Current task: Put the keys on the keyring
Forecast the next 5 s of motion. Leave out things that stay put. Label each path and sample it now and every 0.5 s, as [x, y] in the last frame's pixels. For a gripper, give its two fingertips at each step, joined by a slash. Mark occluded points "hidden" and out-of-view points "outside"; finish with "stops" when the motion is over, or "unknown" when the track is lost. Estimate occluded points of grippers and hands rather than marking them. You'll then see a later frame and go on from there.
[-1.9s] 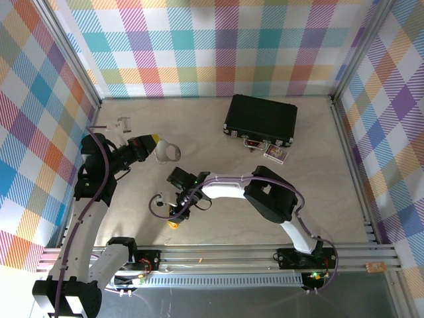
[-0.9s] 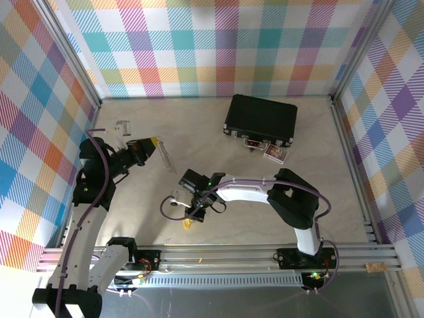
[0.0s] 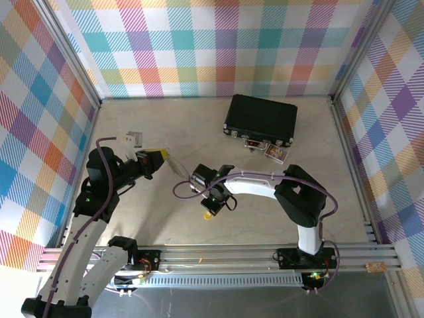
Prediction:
metal plate with keyrings: [178, 166] [171, 166] [174, 169] [176, 170] stops
key with yellow head: [208, 215] [209, 215] [209, 215] [209, 215] [209, 214] [213, 214] [219, 214] stops
robot's right gripper: [212, 209]/[212, 209] [212, 209]/[214, 207] [214, 212]/[221, 206] [209, 209]/[214, 206] [210, 208]/[213, 207] [214, 208]/[215, 208] [226, 210]/[227, 210] [225, 211]/[229, 209] [225, 213]/[234, 209] [225, 210]/[230, 209] [227, 211]/[228, 210]

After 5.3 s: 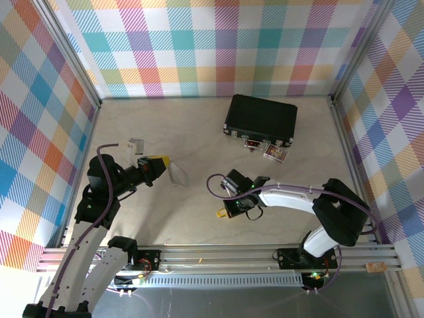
key with yellow head: [223, 214] [225, 213] [225, 214] [226, 214] [226, 214] [227, 214] [227, 213] [231, 214] [239, 217] stops
robot's right gripper: [229, 210]/[230, 210] [233, 210]/[233, 210] [233, 212]/[235, 210] [233, 213]/[243, 210] [232, 213]/[238, 212] [233, 212]/[235, 212] [234, 210]/[234, 209] [238, 210]/[238, 210] [240, 211]/[241, 211] [236, 213]/[244, 209] [239, 214]/[248, 211]

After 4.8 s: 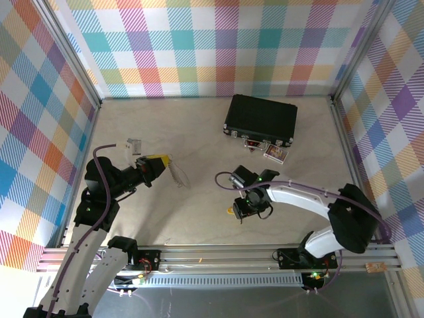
robot's right gripper: [239, 215]/[250, 211] [237, 214]/[245, 211] [239, 214]/[242, 213] [239, 213]/[243, 212] [241, 212]/[241, 212] [243, 210]/[243, 210] [246, 216]/[246, 216] [240, 213]/[249, 210] [243, 217]/[254, 215] [243, 216]/[249, 215] [247, 216]/[248, 215]

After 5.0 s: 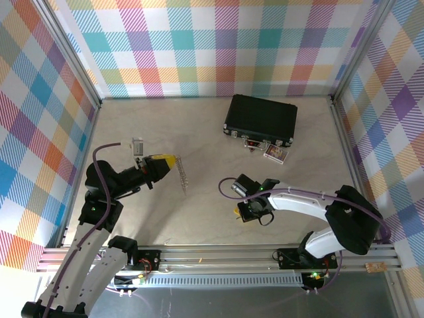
robot's right gripper: [247, 215]/[248, 215] [243, 209]/[244, 209] [247, 210]/[247, 210] [243, 210]/[252, 205] [245, 213]/[257, 212] [246, 209]/[255, 211] [245, 208]/[251, 209] [246, 210]/[249, 210] stops

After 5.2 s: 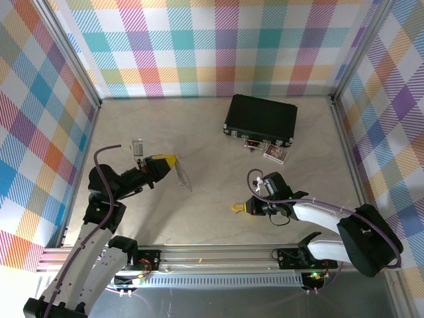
metal plate with keyrings: [183, 174] [183, 176] [194, 191] [195, 202] [193, 211] [192, 209] [192, 207] [194, 207] stops
key with yellow head: [240, 211] [234, 204] [215, 196] [208, 200] [203, 205] [201, 201] [199, 197] [198, 197] [196, 195] [194, 194] [193, 194]
robot's left gripper: [175, 157]/[175, 157] [176, 160]/[176, 160] [187, 172]/[187, 172] [188, 189]/[188, 190] [189, 192]/[189, 193] [190, 191]/[190, 192] stops
robot's right gripper: [245, 209]/[246, 209] [236, 201]/[236, 201] [214, 191]/[214, 191] [209, 201]/[209, 200] [205, 201]/[205, 201] [201, 193]/[201, 193] [199, 194]/[200, 193] [198, 193]/[198, 192] [197, 190]/[197, 190] stops

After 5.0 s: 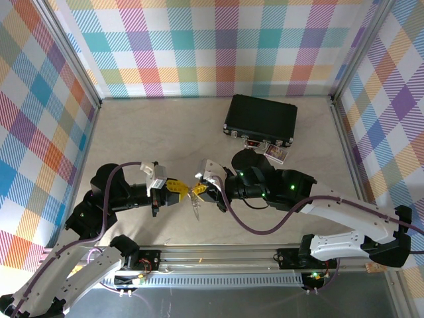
key with yellow head: [193, 194] [193, 196] [194, 199] [196, 200] [196, 202] [196, 198] [196, 195] [196, 192] stops
robot's left gripper: [188, 188]/[189, 189] [189, 189]/[189, 190] [190, 189]/[190, 190] [190, 188]/[190, 189] [190, 188]/[190, 188] [190, 181]/[190, 181] [191, 177]/[191, 177] stops
robot's right gripper: [194, 191]/[195, 191] [194, 194]/[194, 193] [197, 196]/[197, 196] [198, 196]/[198, 196] [198, 202]/[199, 196] [210, 198]/[212, 190] [210, 187]/[211, 180] [203, 189]/[204, 183] [199, 188]/[200, 183] stops

